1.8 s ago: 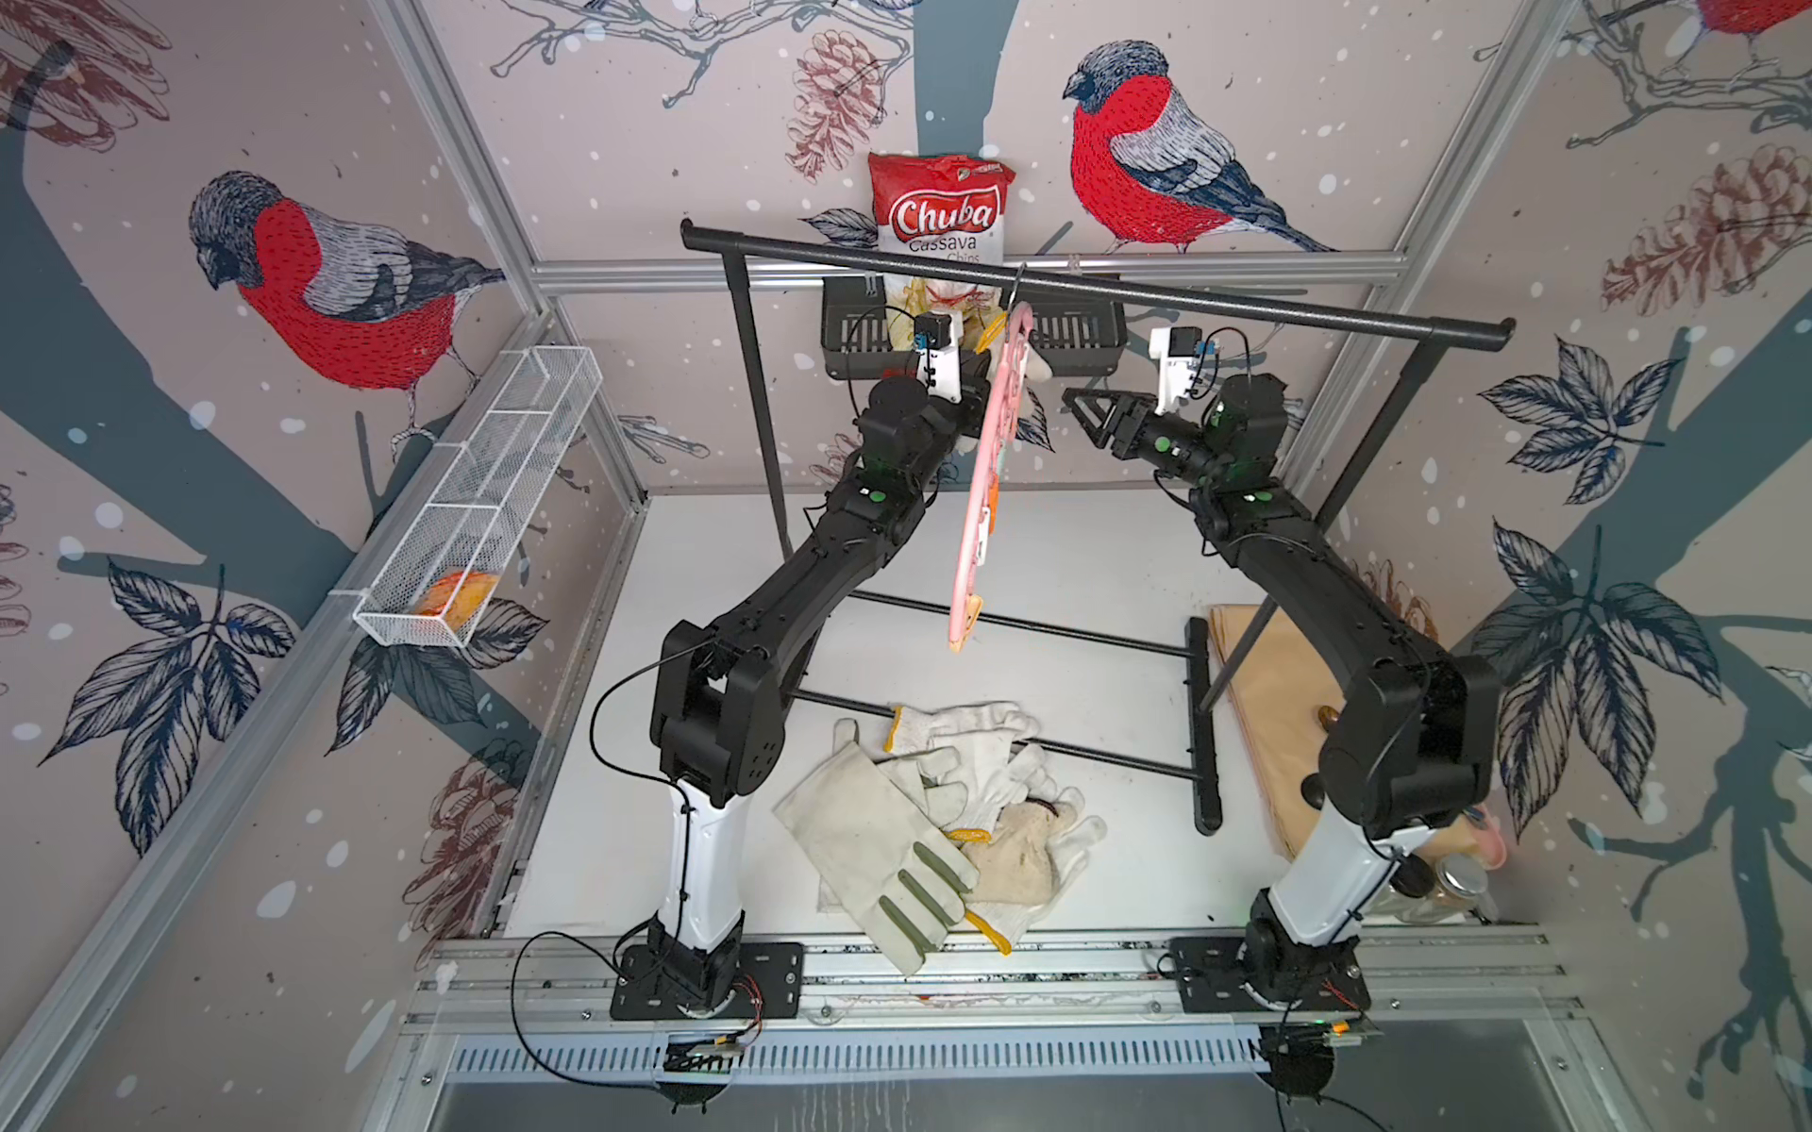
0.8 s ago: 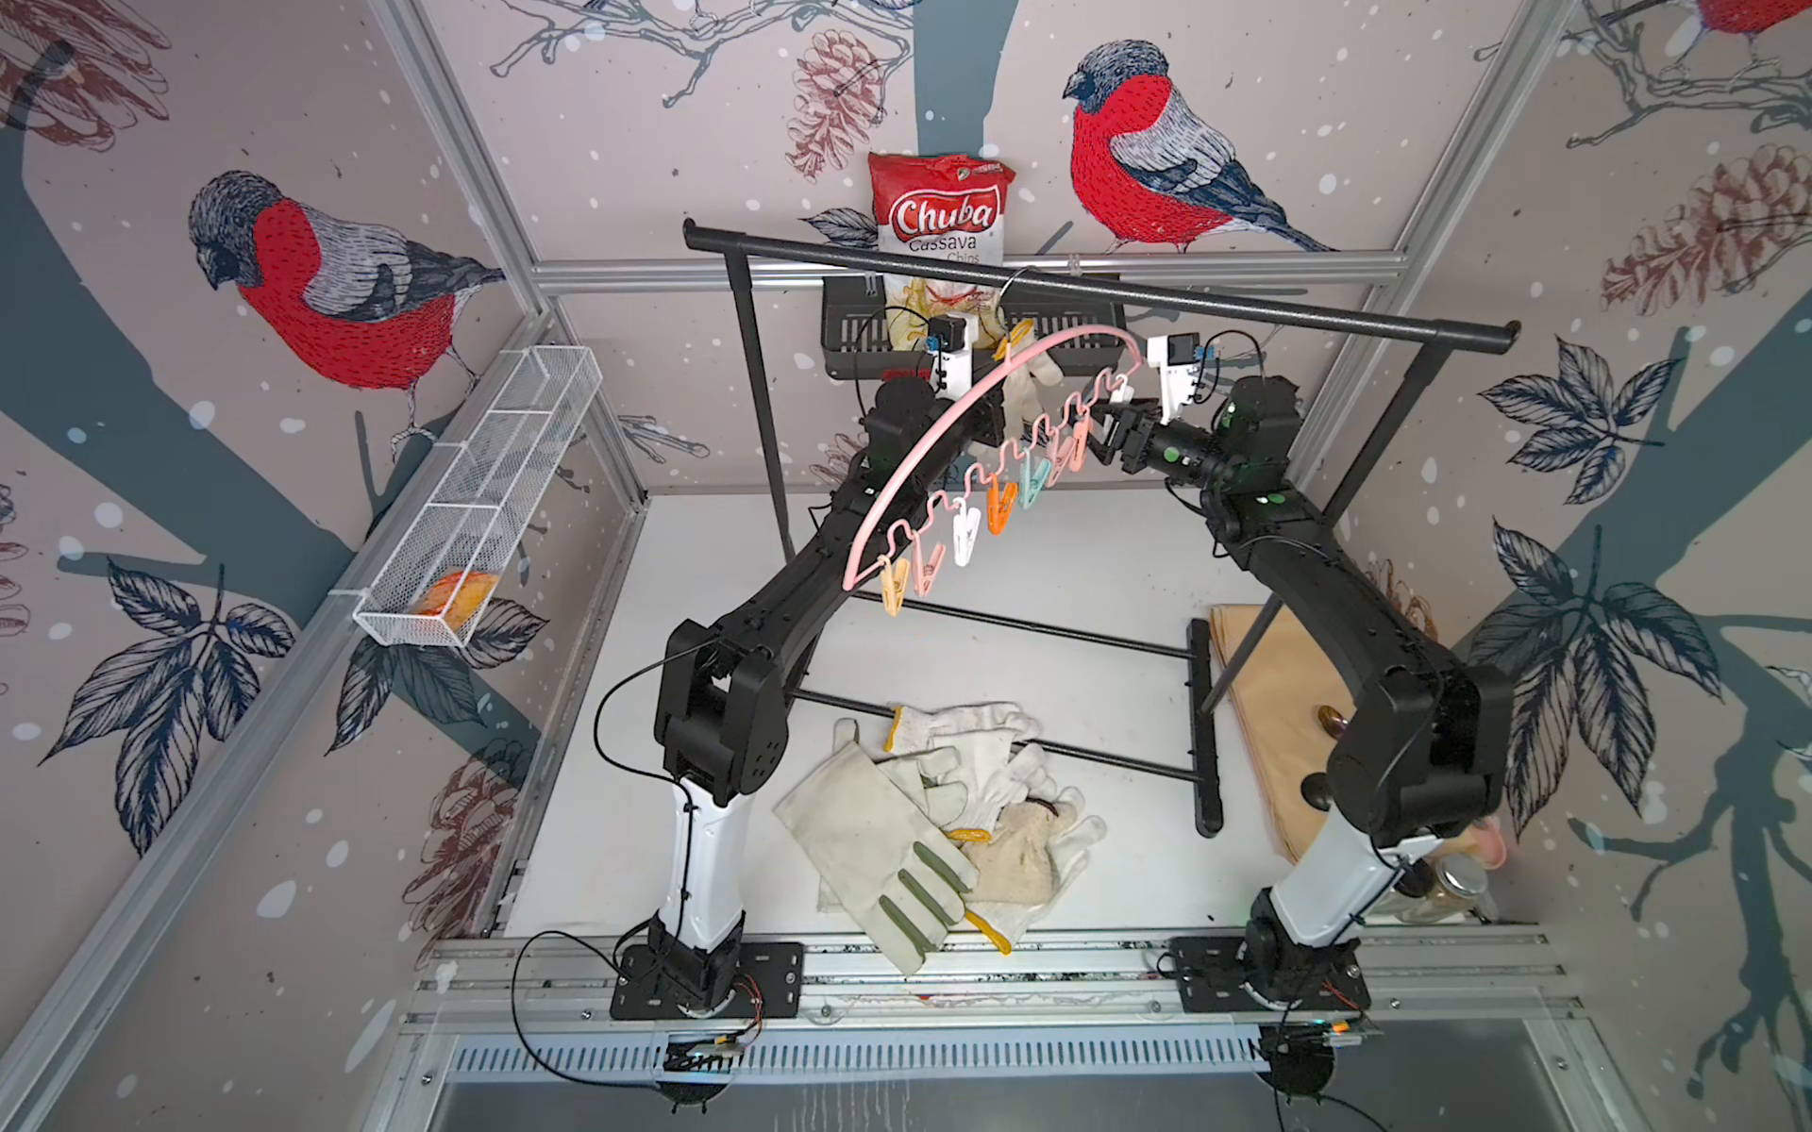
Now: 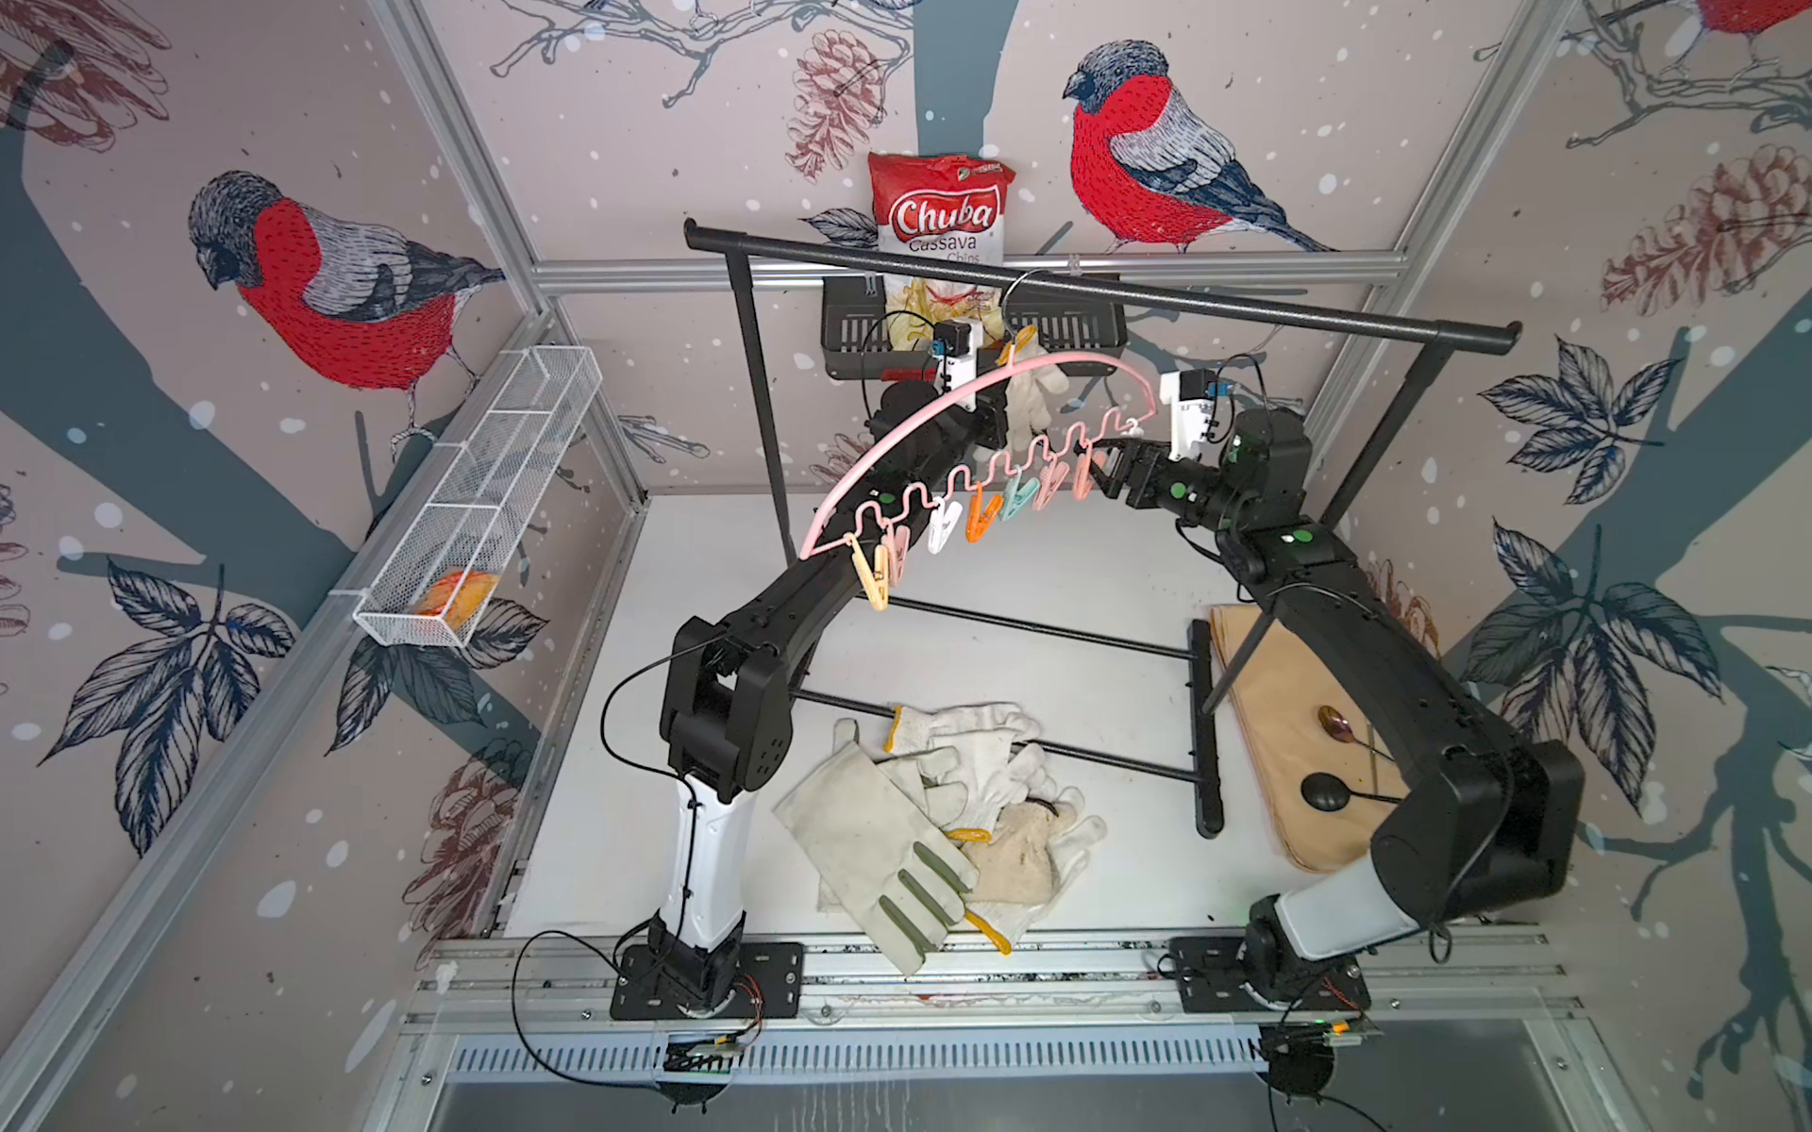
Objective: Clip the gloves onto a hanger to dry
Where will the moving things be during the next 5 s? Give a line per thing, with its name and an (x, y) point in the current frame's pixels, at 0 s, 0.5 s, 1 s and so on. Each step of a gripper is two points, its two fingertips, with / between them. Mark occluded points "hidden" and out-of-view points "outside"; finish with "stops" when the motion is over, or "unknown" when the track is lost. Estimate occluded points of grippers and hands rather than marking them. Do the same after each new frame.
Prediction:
pink clip hanger: (977, 456) (985, 453) (1002, 450) (998, 455) (1005, 454) (1003, 463) (1010, 471) (1015, 474) (1020, 475) (1012, 467) (1002, 461)
robot's right gripper: (1077, 445)/(1108, 447) (1095, 428)/(1121, 439) (1126, 428)/(1152, 442) (1112, 403)/(1138, 415) (1092, 400)/(1121, 404) (1084, 399)/(1112, 398) (1069, 387)/(1097, 384) (1057, 378)/(1084, 374) stops

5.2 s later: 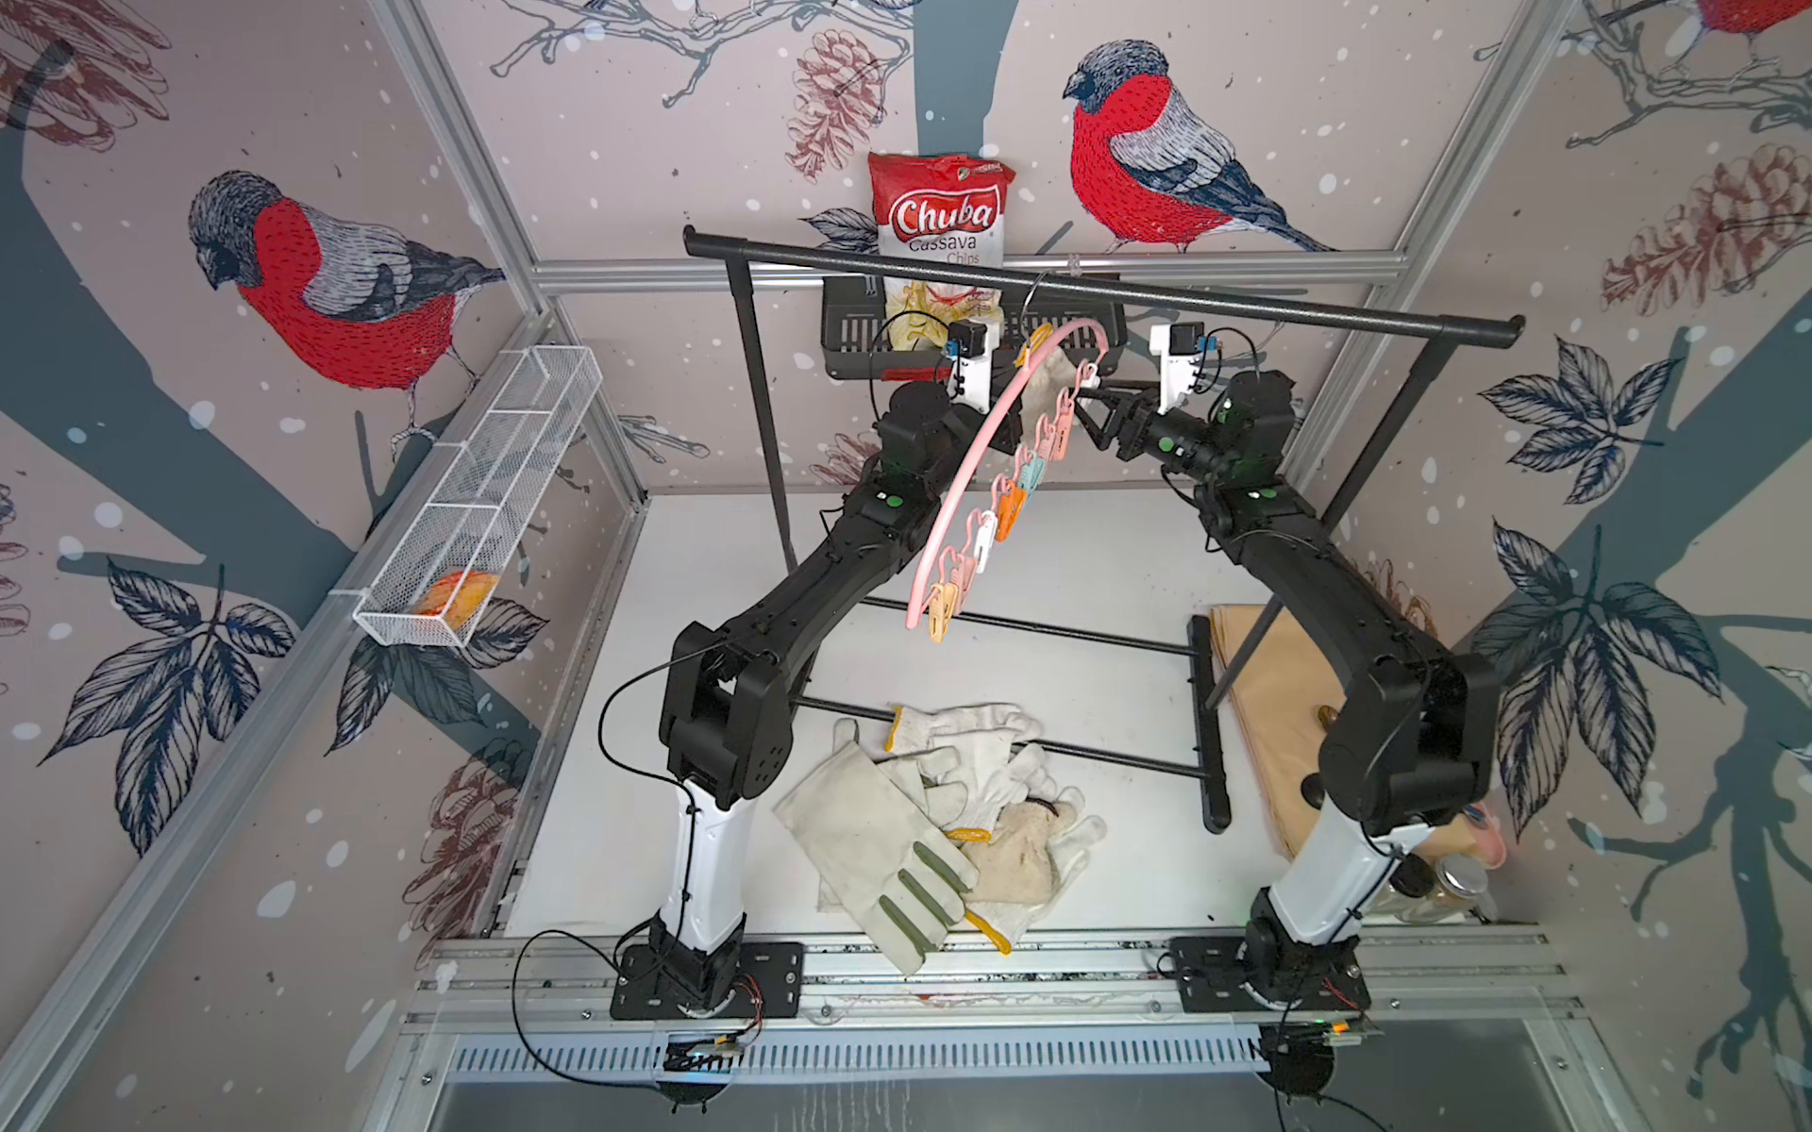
white knit glove with yellow cuff: (1048, 382) (1049, 380) (1050, 379) (1051, 379) (1053, 379) (1057, 402) (1080, 475) (1096, 504) stops
robot's left gripper: (1025, 365)/(1027, 365) (1028, 363)/(1030, 364) (1030, 363)/(1032, 364) (1030, 363)/(1032, 364) (1030, 362)/(1032, 363) (1031, 379)/(1033, 380) (1064, 441)/(1066, 442) (1079, 466)/(1080, 467) (1084, 460)/(1085, 461) stops

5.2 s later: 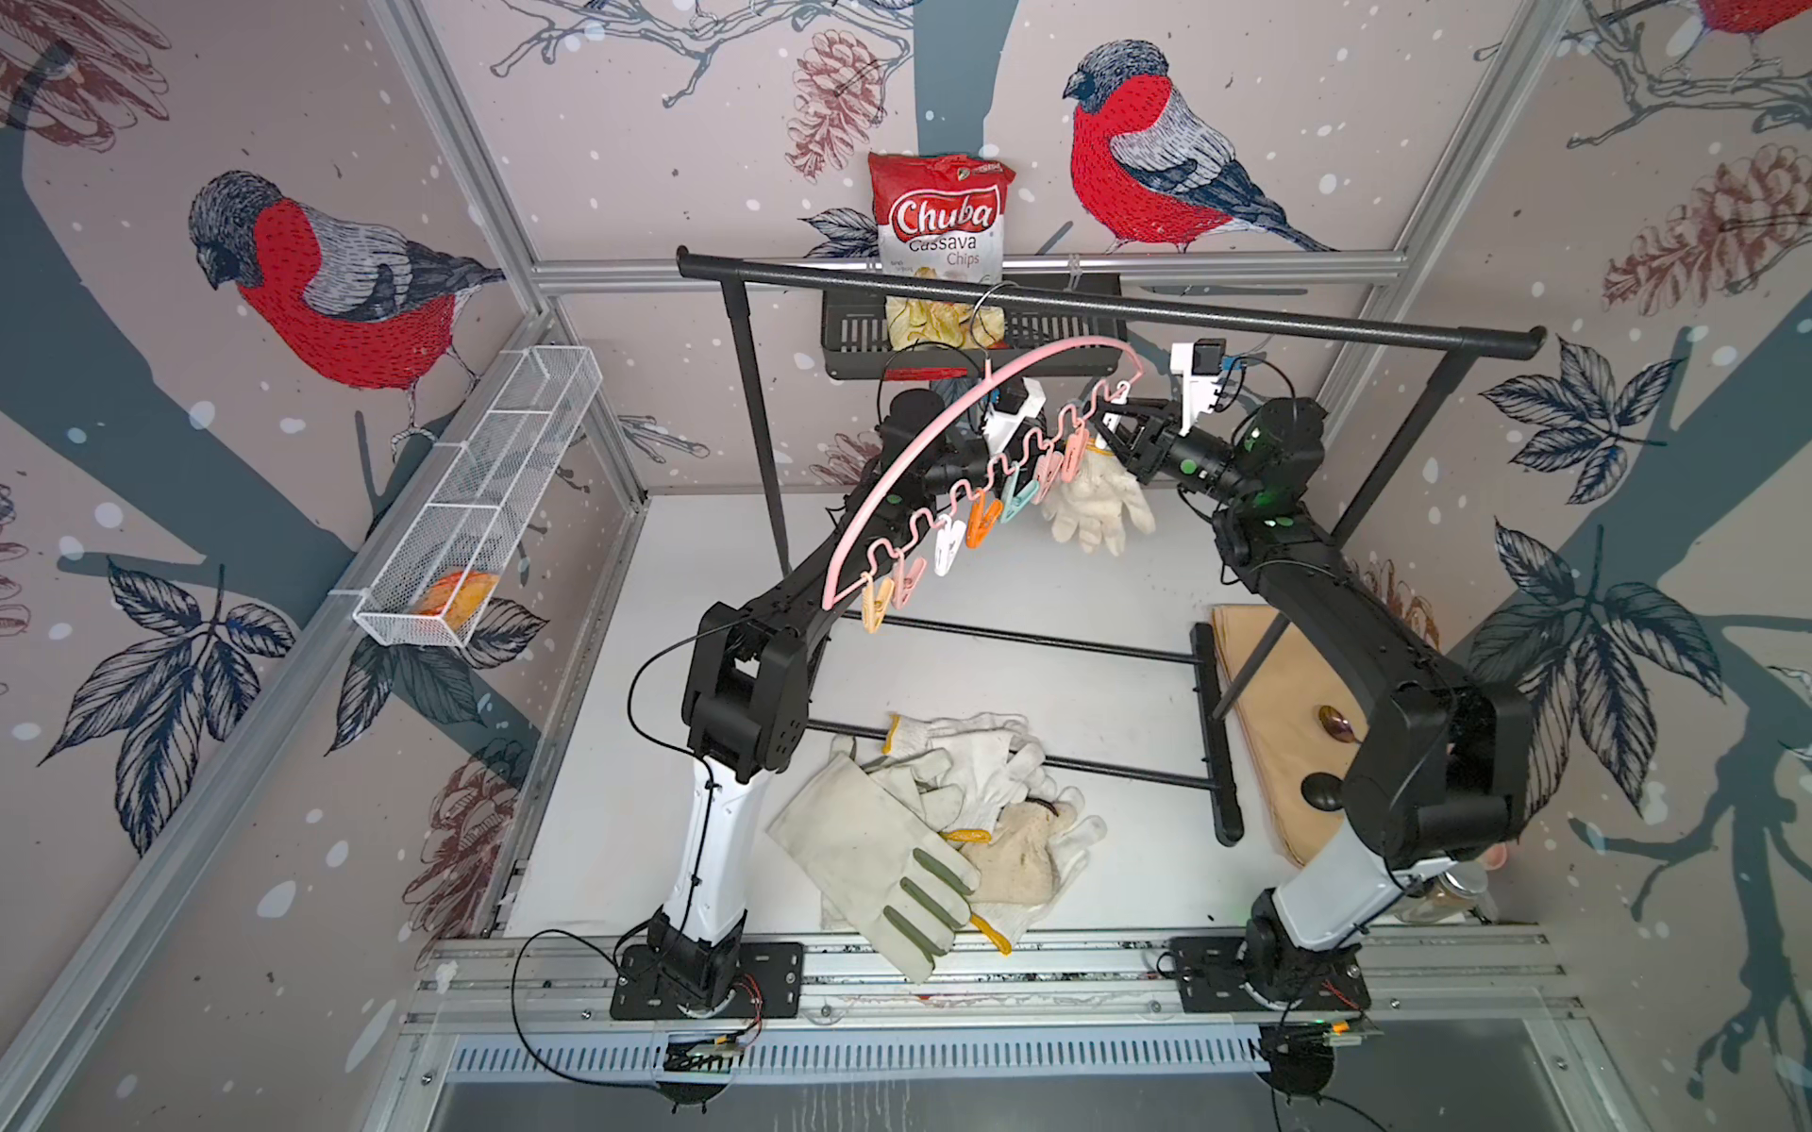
pink clip hanger: (974, 456) (968, 458) (963, 461) (959, 464) (955, 466) (946, 490) (965, 498) (991, 504) (1007, 487) stops
white knit glove with yellow cuff: (1090, 492) (1082, 495) (1073, 498) (1065, 499) (1058, 501) (1011, 512) (997, 481) (940, 501) (912, 496) (881, 513) (920, 502)
robot's left gripper: (1077, 447)/(1078, 448) (1078, 446)/(1078, 447) (1079, 447)/(1079, 449) (1077, 446)/(1077, 447) (1042, 426)/(1053, 441) (923, 408)/(976, 428) (900, 424)/(953, 447) (845, 513)/(893, 508) (848, 609)/(897, 611) (788, 677)/(841, 647) (768, 824)/(801, 769)
robot's right gripper: (1085, 407)/(1091, 402) (1083, 409)/(1090, 404) (1078, 413)/(1086, 407) (1072, 417)/(1099, 398) (1090, 437)/(1137, 418) (1103, 446)/(1149, 435) (1073, 469)/(1118, 461) (1063, 567)/(1099, 571) (1049, 676)/(1082, 692) (993, 737)/(1026, 741) (973, 744)/(1000, 740)

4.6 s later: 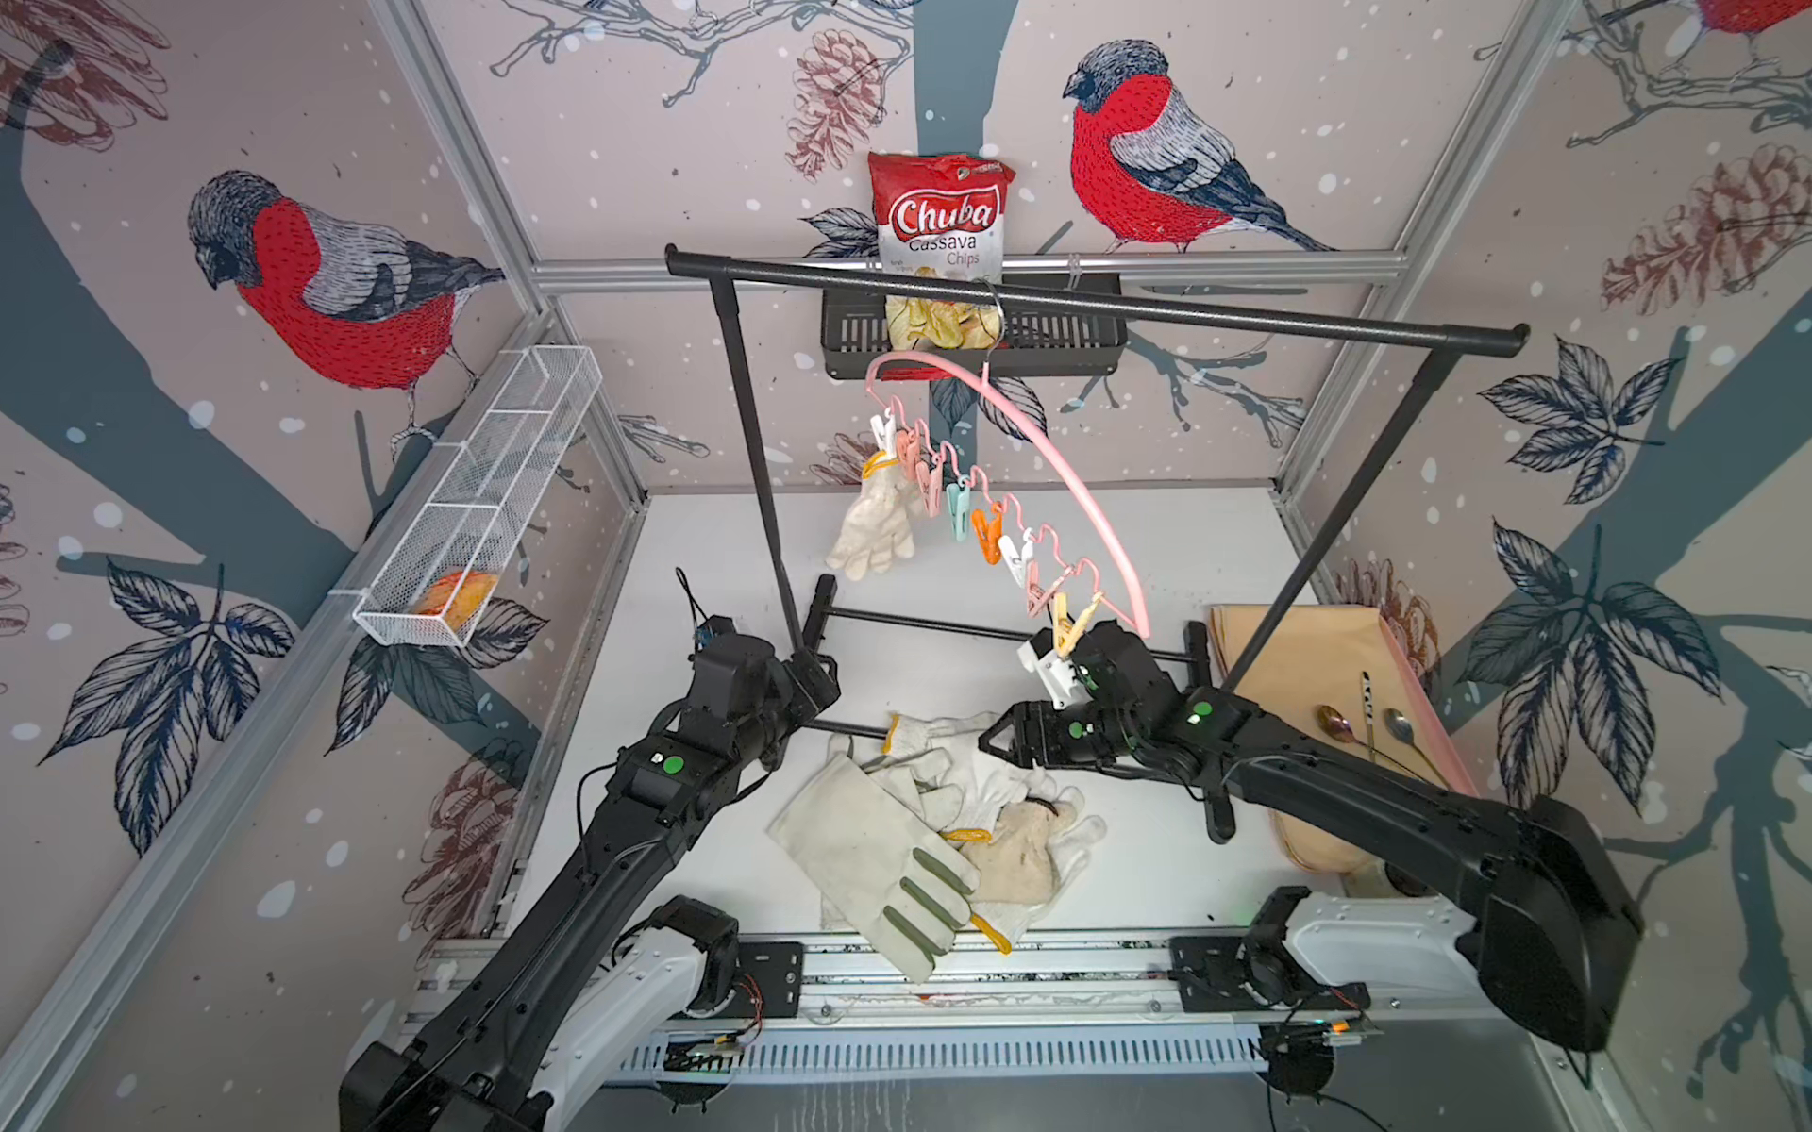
pink clip hanger: (1011, 484) (1016, 492) (981, 504) (963, 497) (939, 482) (936, 474) (932, 468) (935, 476) (939, 484) (948, 490) (961, 496)
white knit glove with yellow cuff: (875, 518) (932, 498) (929, 496) (988, 496) (1019, 503) (1053, 521) (1059, 520) (1047, 517) (1035, 514) (1023, 510) (1012, 507)
cream work glove with green finger stripes: (872, 860) (872, 860) (879, 860) (864, 826) (828, 754) (865, 711) (860, 688) (871, 661) (882, 633) (893, 599) (903, 560)
robot's left gripper: (785, 702)/(832, 665) (763, 847)/(795, 793) (785, 873)/(803, 839) (804, 807)/(806, 805) (821, 682)/(823, 681) (864, 658)/(865, 659) (850, 629)/(851, 630) (857, 636)/(859, 636) (853, 597)/(854, 597) (896, 541)/(897, 541) (897, 491)/(898, 491)
robot's right gripper: (981, 743)/(1012, 745) (975, 739)/(1002, 735) (1007, 678)/(1031, 681) (1007, 675)/(1031, 679) (1022, 627)/(1045, 634) (1025, 624)/(1043, 629) (1059, 586)/(1081, 593) (1083, 512)/(1107, 517) (1074, 474)/(1098, 475) (1065, 477)/(1090, 475) (1053, 468)/(1077, 463)

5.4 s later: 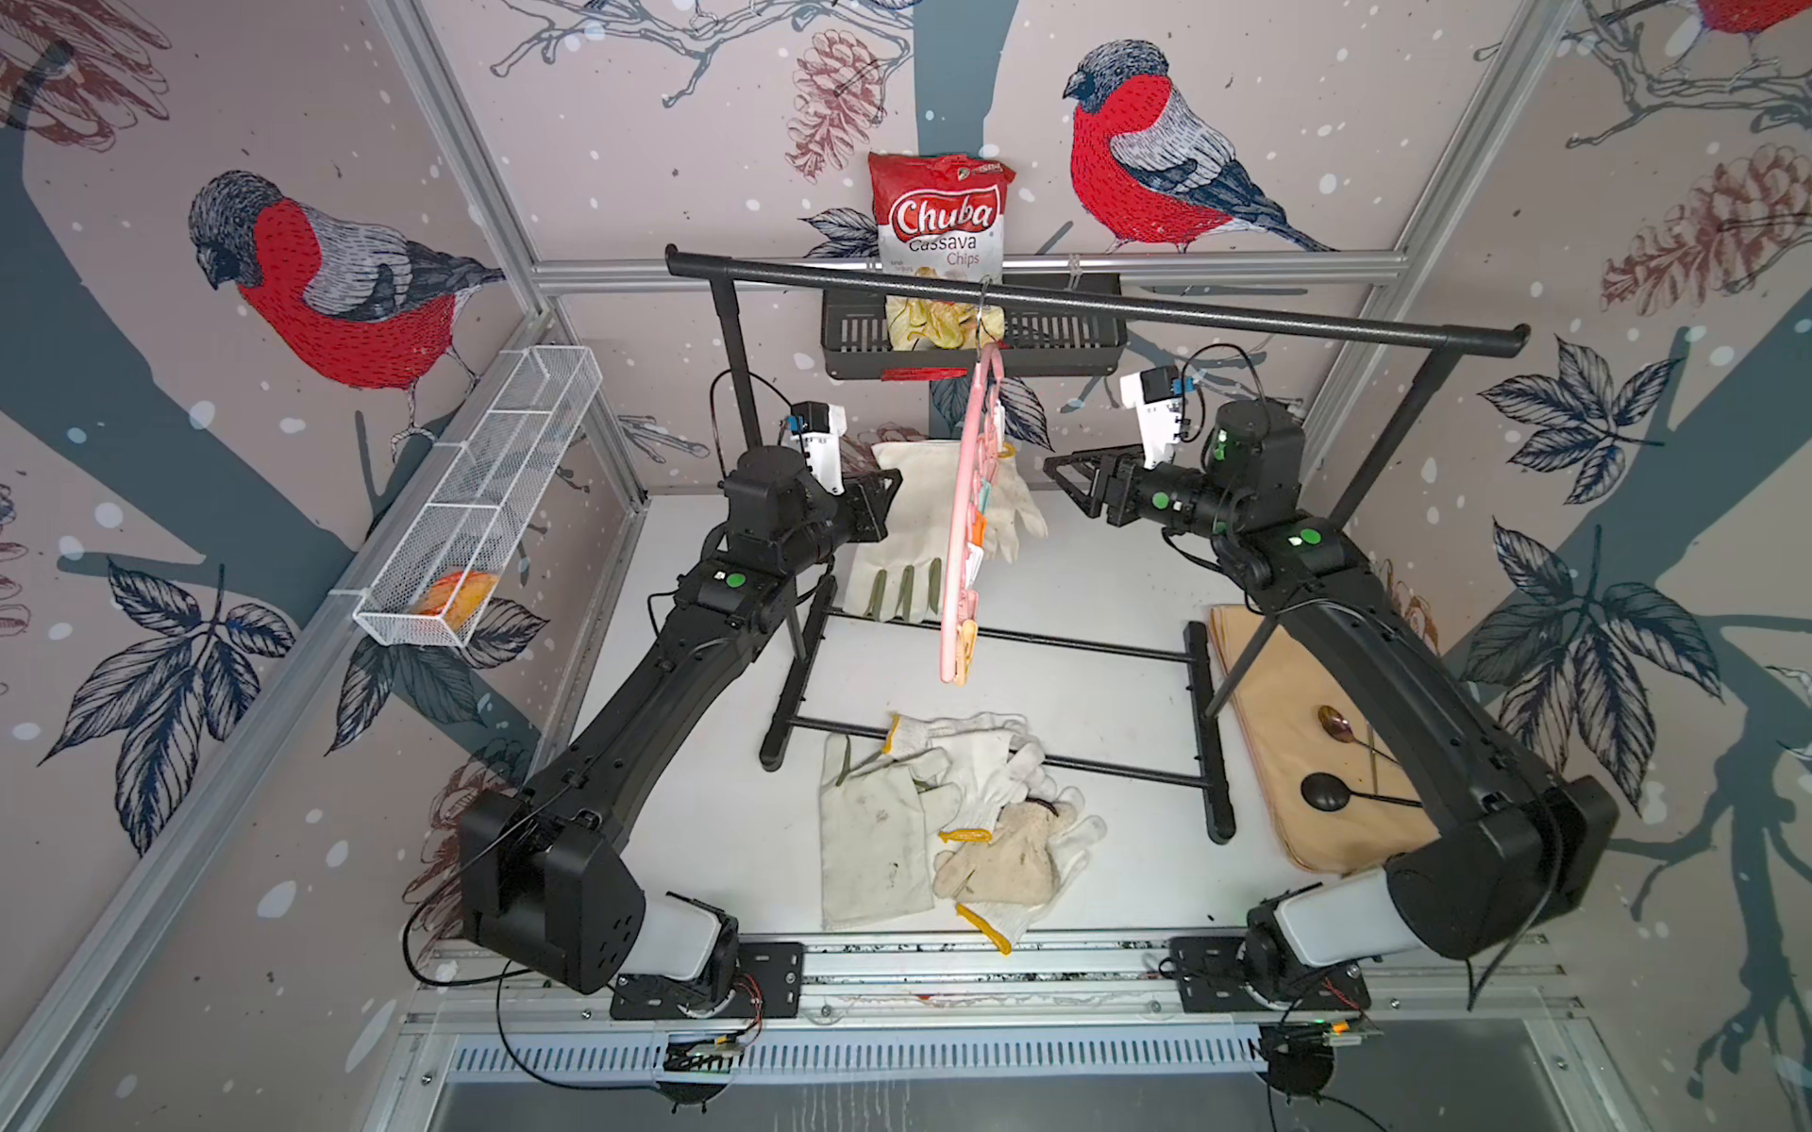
pink clip hanger: (971, 501) (977, 501) (961, 491) (945, 482) stops
white knit glove with yellow cuff: (1002, 504) (994, 498) (1014, 506) (1035, 513) stops
cream work glove with green finger stripes: (912, 529) (929, 524) (936, 522) (944, 520) (951, 518) (956, 518) stops
robot's left gripper: (897, 476)/(899, 475) (920, 469)/(922, 469) (926, 467)/(927, 467) (929, 466)/(930, 466) (930, 464)/(932, 464) (939, 462)/(941, 462) stops
robot's right gripper: (1046, 464)/(1071, 458) (1035, 451)/(1058, 446) (1007, 460)/(1032, 453) (1000, 458)/(1029, 451) (1001, 458)/(1029, 451) (1019, 459)/(1047, 453) (1032, 458)/(1056, 451) (1026, 458)/(1050, 451) (1022, 454)/(1047, 447) stops

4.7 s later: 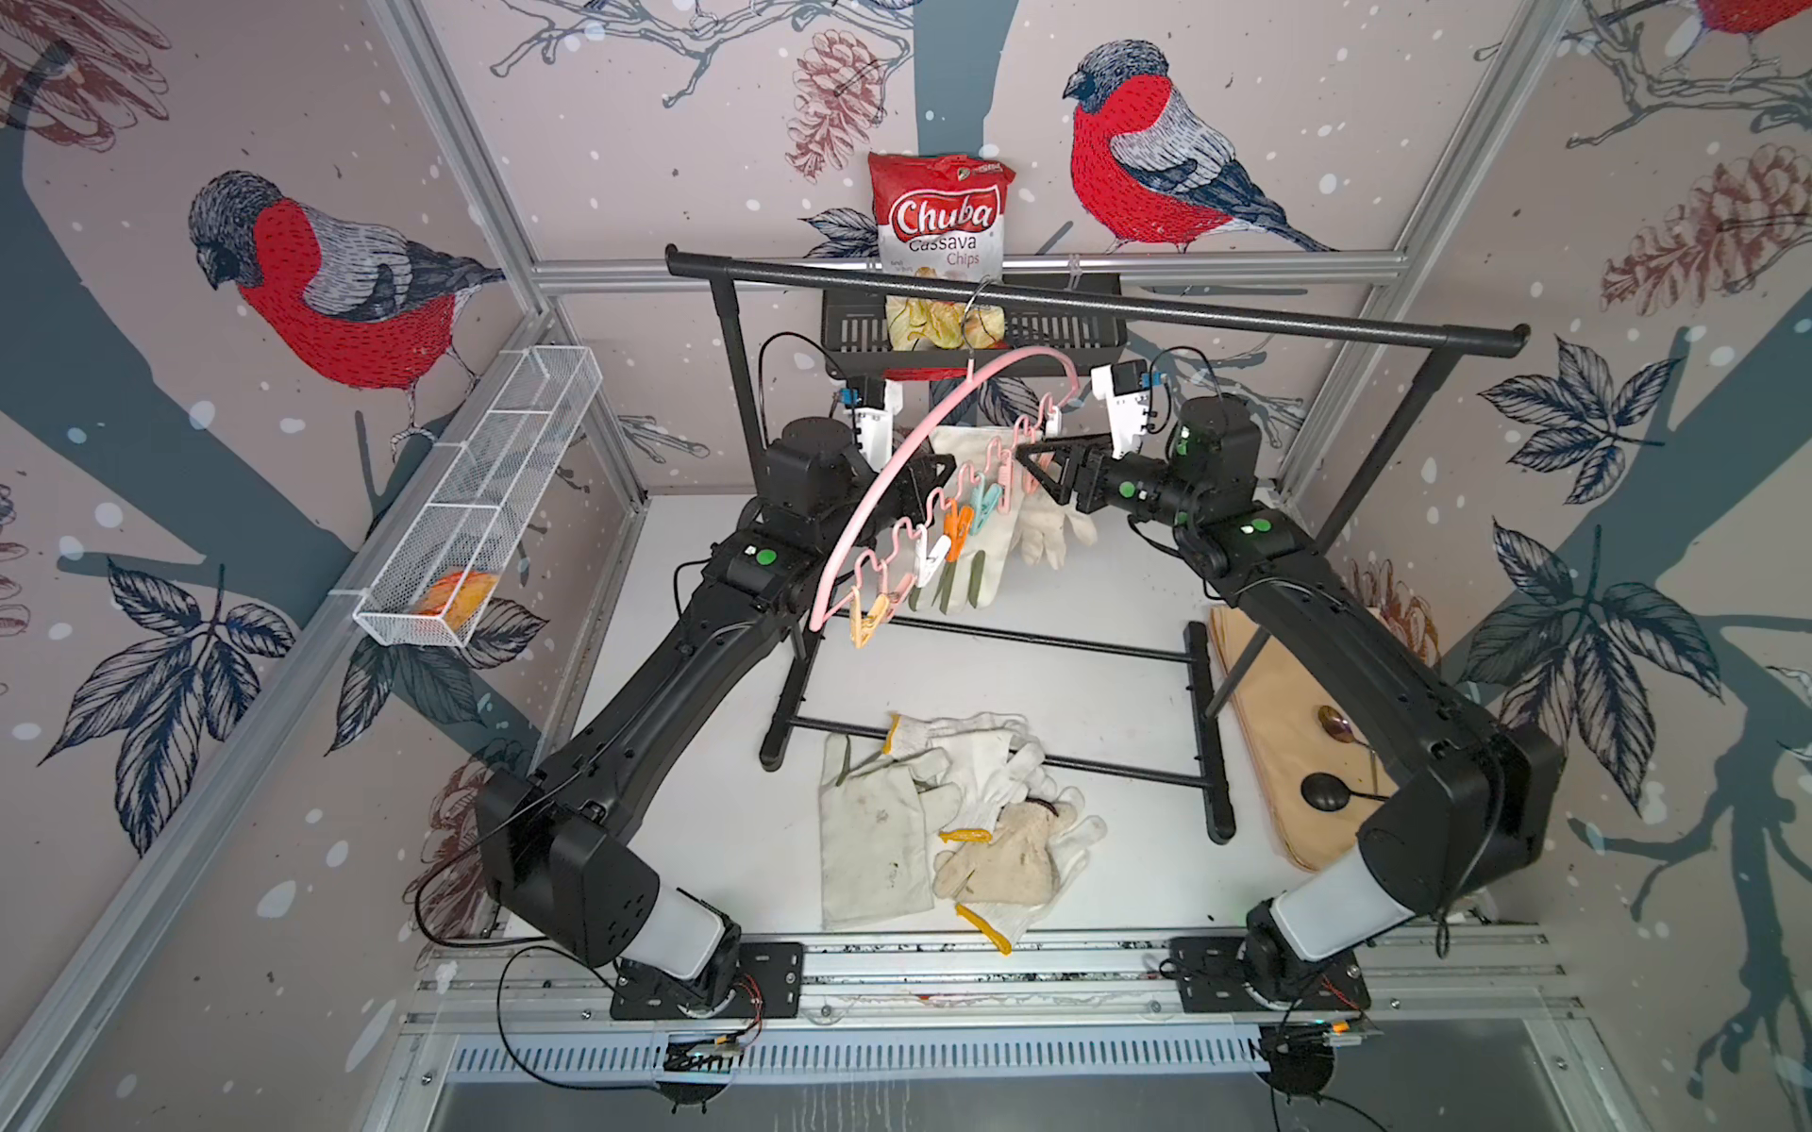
white knit glove with yellow cuff: (1048, 512) (1043, 512) (1046, 512) (1052, 510) (1074, 498) (1081, 491) (1080, 493) (1077, 499) (1074, 503) stops
cream work glove with green finger stripes: (968, 515) (971, 515) (971, 515) (969, 522) (980, 558) (1001, 564) (968, 544) (943, 524) (941, 516) stops
robot's left gripper: (950, 462)/(952, 462) (950, 462)/(952, 462) (950, 462)/(952, 462) (948, 468)/(950, 468) (966, 510)/(968, 510) (990, 509)/(991, 510) (938, 489)/(940, 489) (921, 477)/(923, 478) (923, 473)/(925, 474) stops

